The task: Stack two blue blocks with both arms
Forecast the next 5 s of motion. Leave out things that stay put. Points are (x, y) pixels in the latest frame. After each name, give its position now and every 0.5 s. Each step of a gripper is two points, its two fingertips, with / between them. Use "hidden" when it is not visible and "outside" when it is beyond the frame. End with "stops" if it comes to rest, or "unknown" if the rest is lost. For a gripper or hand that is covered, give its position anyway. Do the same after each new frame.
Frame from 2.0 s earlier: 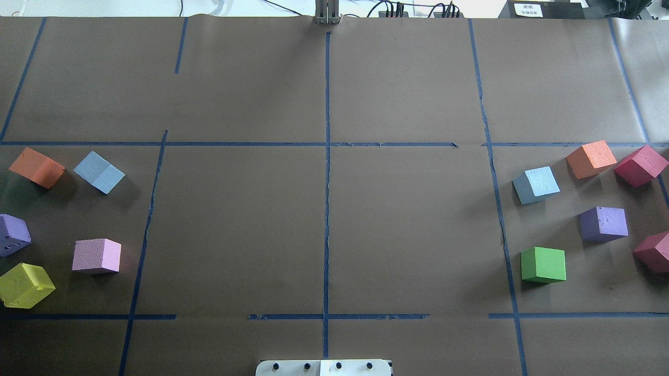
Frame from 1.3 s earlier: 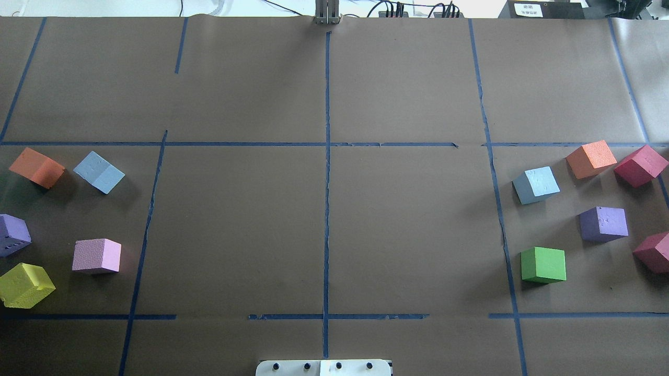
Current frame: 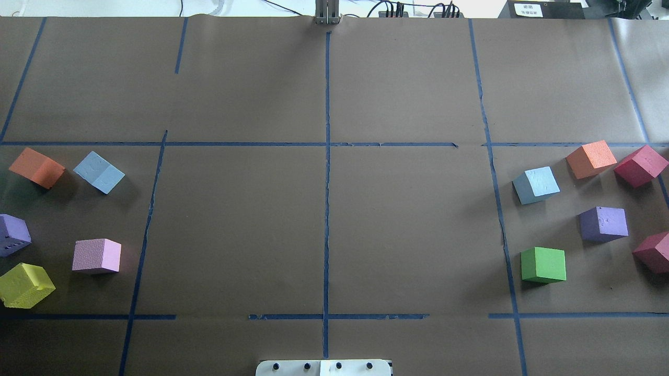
light blue block: (536, 185) (536, 185) (536, 185) (536, 185) (536, 185) (536, 185) (537, 184) (532, 176) (499, 155) (416, 173) (384, 182)
robot's right gripper: outside outside (660, 137)/outside (553, 166)/(592, 168) (530, 185)/(566, 183) (525, 191)/(560, 186) (526, 193)/(557, 187) (528, 184)/(550, 181) (490, 159)/(512, 157) (390, 178)/(414, 178) (314, 192)/(337, 196)

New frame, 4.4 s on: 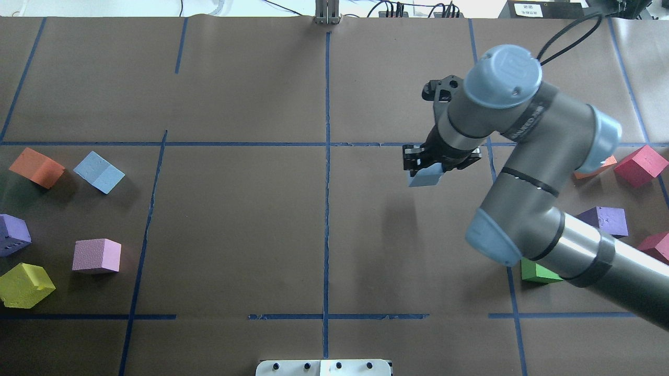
light blue block: (424, 170) (392, 180) (360, 190) (327, 199) stops
robot's left gripper: outside outside outside outside outside outside outside (34, 127)/(64, 142) (63, 148)/(91, 163) (72, 157)/(100, 172) (80, 166)/(108, 181)
robot's right gripper: (415, 171)/(439, 171) (323, 190)/(346, 193) (310, 197)/(333, 201) (313, 203)/(336, 206) (307, 201)/(340, 206) (301, 191)/(341, 198) (327, 175)/(371, 183) (376, 145)/(423, 151) (416, 124)/(465, 127) (438, 108)/(488, 112) (453, 101)/(502, 103)

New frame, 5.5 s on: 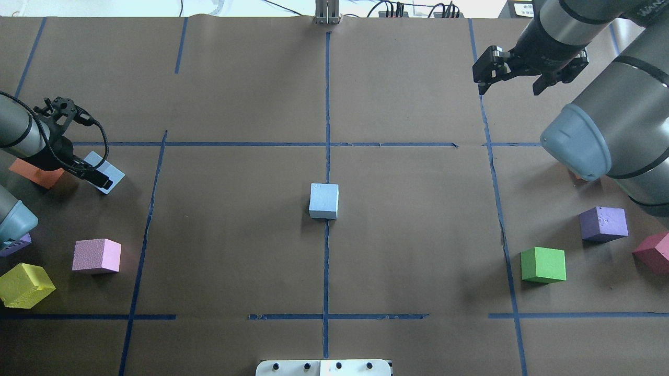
light blue block: (99, 172) (103, 169) (111, 152) (152, 134) (234, 135) (281, 155) (314, 173) (319, 180) stops
robot's left gripper: (85, 170)/(112, 186) (94, 172)/(113, 183) (97, 155)/(115, 164) (130, 125)/(153, 131) (222, 134)/(247, 135) (284, 157)/(310, 158) (304, 175)/(329, 177) (308, 183)/(333, 185) stops
robot's right gripper: (481, 91)/(531, 91) (504, 85)/(554, 83) (550, 87)/(598, 80) (638, 99)/outside outside outside outside outside stops

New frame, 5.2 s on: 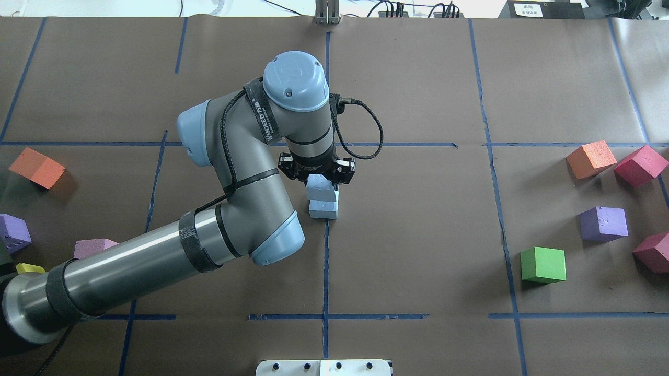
light blue block: (322, 185) (321, 190) (320, 194) (321, 198) stops
robot's left gripper: (312, 185)/(336, 188) (312, 191)/(336, 193) (310, 195)/(334, 198) (311, 201)/(336, 204) (312, 202)/(336, 204) (311, 201)/(337, 204) (303, 195)/(344, 199) (269, 159)/(313, 161) (125, 135)/(169, 144) outside outside

